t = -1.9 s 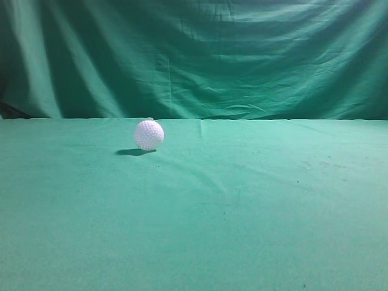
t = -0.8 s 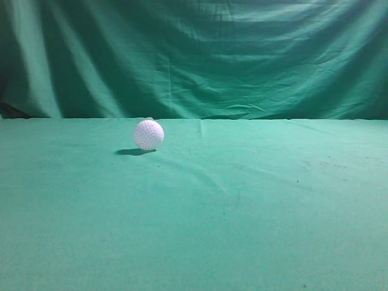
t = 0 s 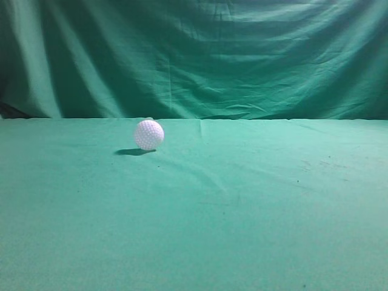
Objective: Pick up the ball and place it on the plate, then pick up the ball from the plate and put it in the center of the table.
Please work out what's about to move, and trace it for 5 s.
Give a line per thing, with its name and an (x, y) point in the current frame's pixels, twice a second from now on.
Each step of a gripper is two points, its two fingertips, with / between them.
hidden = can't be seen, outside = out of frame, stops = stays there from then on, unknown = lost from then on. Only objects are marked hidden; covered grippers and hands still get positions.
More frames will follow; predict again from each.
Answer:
white dimpled ball: (149, 135) (149, 135) (149, 135) (149, 135) (149, 135) (148, 135) (148, 135) (148, 135) (147, 132) (120, 82) (20, 12)
left gripper: outside outside outside outside (126, 77)/(140, 74) (142, 106)/(161, 106) (137, 123)/(165, 126) (133, 139)/(170, 147) (134, 143)/(163, 150) (110, 95)/(133, 98) (10, 28)/(39, 26)

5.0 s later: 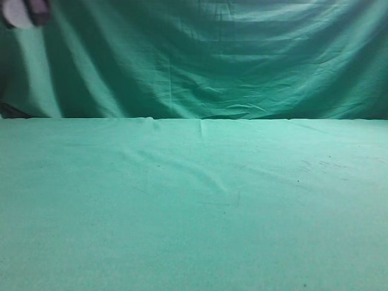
white dimpled ball: (20, 12) hidden hidden hidden hidden hidden hidden hidden (96, 148) (157, 151) (254, 155)

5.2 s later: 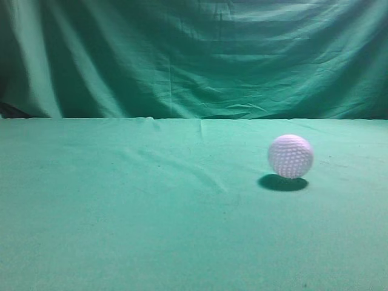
white dimpled ball: (290, 156) (322, 153) (335, 149) (335, 149) (341, 147) (239, 81) (136, 61) (128, 91) (125, 124) (125, 138) (126, 138)
right gripper: outside (361, 115)/(384, 113) (300, 127)/(371, 125) (305, 161)/(369, 158) (318, 161)/(360, 160) (217, 93)/(255, 95) (113, 72)/(153, 76) (107, 104)/(145, 104) (105, 139)/(142, 135) (105, 149)/(144, 142) (92, 112)/(155, 105)

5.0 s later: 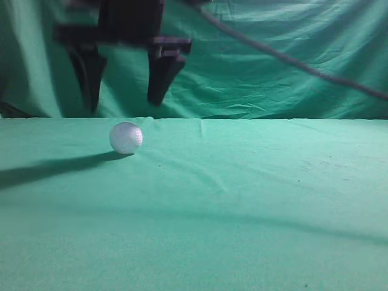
right gripper: (92, 112)/(155, 105) (141, 8)/(168, 9) outside outside outside outside outside outside outside outside outside

